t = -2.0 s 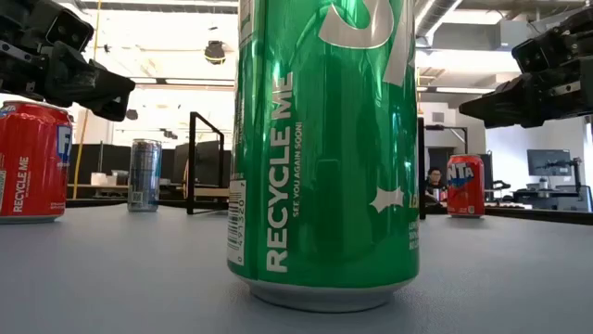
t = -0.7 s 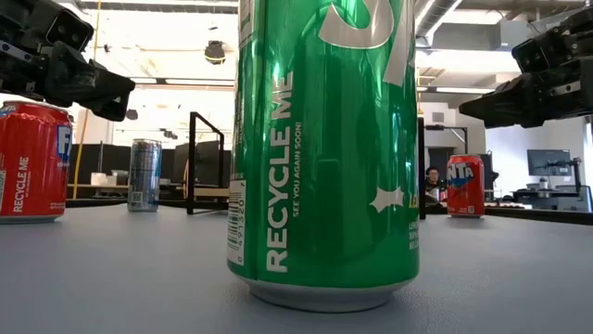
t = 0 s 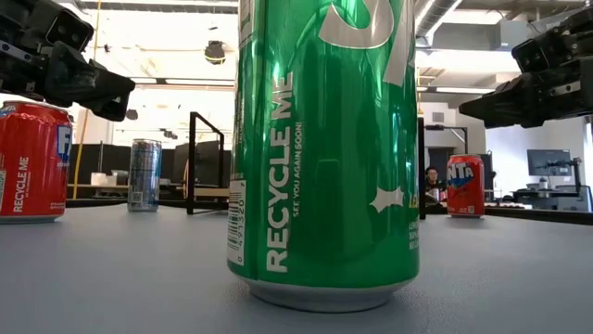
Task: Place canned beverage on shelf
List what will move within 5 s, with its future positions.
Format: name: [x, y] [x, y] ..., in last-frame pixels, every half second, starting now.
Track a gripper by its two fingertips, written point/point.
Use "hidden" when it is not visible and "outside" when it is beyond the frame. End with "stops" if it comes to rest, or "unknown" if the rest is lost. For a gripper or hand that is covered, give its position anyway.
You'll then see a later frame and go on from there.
robot's left gripper: [130, 87]/[130, 87] [130, 88]/[130, 88] [130, 88]/[130, 88] [130, 88]/[130, 88] [130, 88]/[130, 88] [130, 88]/[130, 88] [131, 87]/[131, 87] [139, 75]/[139, 75] [143, 38]/[143, 38] [162, 24]/[162, 24] [173, 45]/[172, 42]
robot's right gripper: [462, 114]/[462, 114] [461, 117]/[461, 117] [461, 117]/[461, 117] [461, 117]/[461, 117] [461, 117]/[461, 117] [461, 117]/[461, 117] [459, 115]/[459, 115] [458, 95]/[458, 95] [455, 44]/[455, 44] [413, 11]/[408, 17] [388, 1]/[369, 19]

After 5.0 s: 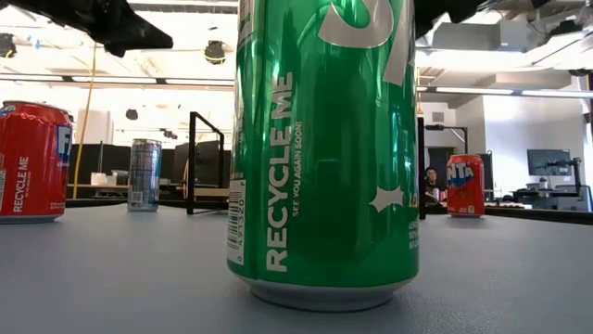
robot's left gripper: [174, 44]/[173, 42] [157, 51]/[155, 44] [148, 44]/[144, 33] stops
robot's right gripper: outside/[373, 16] [358, 34]/[338, 54] [332, 81]/[326, 96] [313, 54]/[307, 68] [305, 12]/[304, 36] [344, 31]/[343, 49] [335, 97]/[327, 97] [319, 51]/[319, 62] [327, 54]/[329, 63] [386, 46]/[364, 72] [455, 98]/[408, 97]

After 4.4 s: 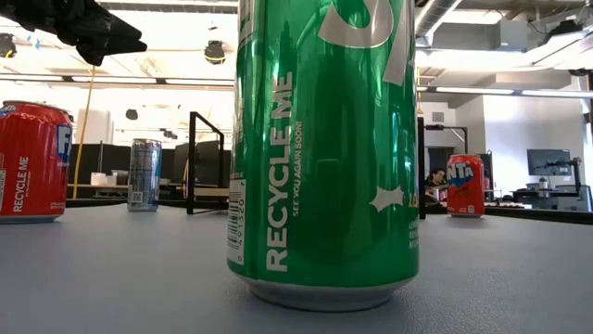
robot's left gripper: [148, 46]/[143, 37] [147, 43]/[140, 33] [152, 60]/[147, 53] stops
robot's right gripper: [364, 45]/[350, 71] [442, 86]/[403, 86] [430, 96]/[389, 101] [373, 69]/[350, 89] [363, 64]/[342, 95] [342, 92]/[323, 116] [342, 109]/[326, 124] [336, 113]/[326, 121] [363, 87]/[352, 95] [366, 73]/[362, 77] [368, 102]/[365, 105]

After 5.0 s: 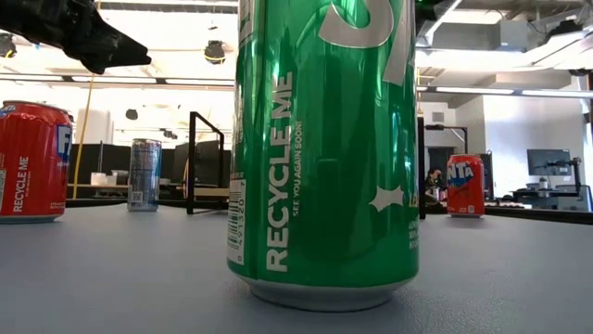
robot's right gripper: [368, 102]/[365, 105] [371, 132]/[369, 135] [365, 135]/[364, 137] [365, 140]/[363, 142] [362, 139]/[362, 142] [362, 139]/[361, 142] [364, 140]/[363, 143] stops

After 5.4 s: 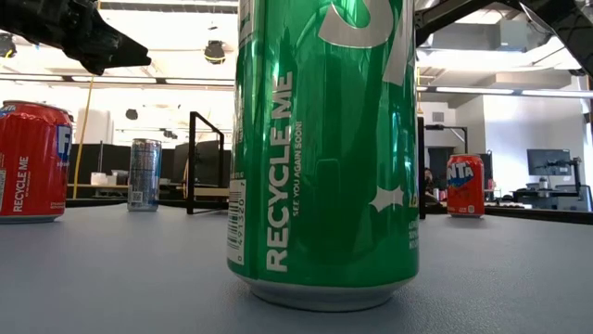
robot's right gripper: [365, 140]/[365, 143] [363, 136]/[363, 138] [351, 111]/[349, 114] [357, 112]/[366, 114] [362, 119]/[372, 124] [360, 127]/[370, 131] [360, 126]/[370, 131] [360, 137]/[368, 141] [368, 140]/[372, 143] [372, 141]/[373, 143] [370, 132]/[369, 134]

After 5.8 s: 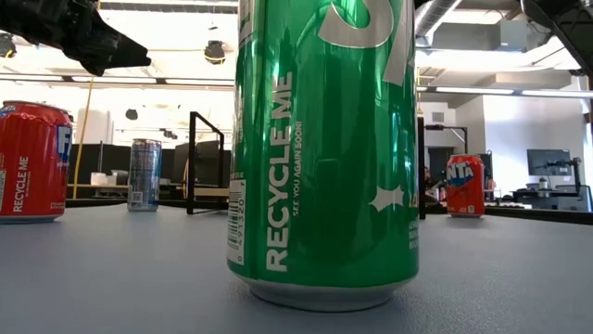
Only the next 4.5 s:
robot's left gripper: [151, 60]/[149, 53] [151, 60]/[149, 53] [151, 60]/[148, 53] [151, 60]/[148, 53] [151, 60]/[148, 53] [151, 60]/[148, 53] [151, 60]/[148, 52] [152, 61]/[144, 51] [153, 47]/[144, 34] [193, 12]/outside
robot's right gripper: [358, 116]/[359, 116] [364, 105]/[363, 107] [367, 114]/[367, 114] [375, 149]/[375, 149] [382, 153]/[382, 153] [393, 148]/[393, 148] [362, 74]/[362, 74] outside [456, 22]/[456, 22] [458, 60]/[458, 60]

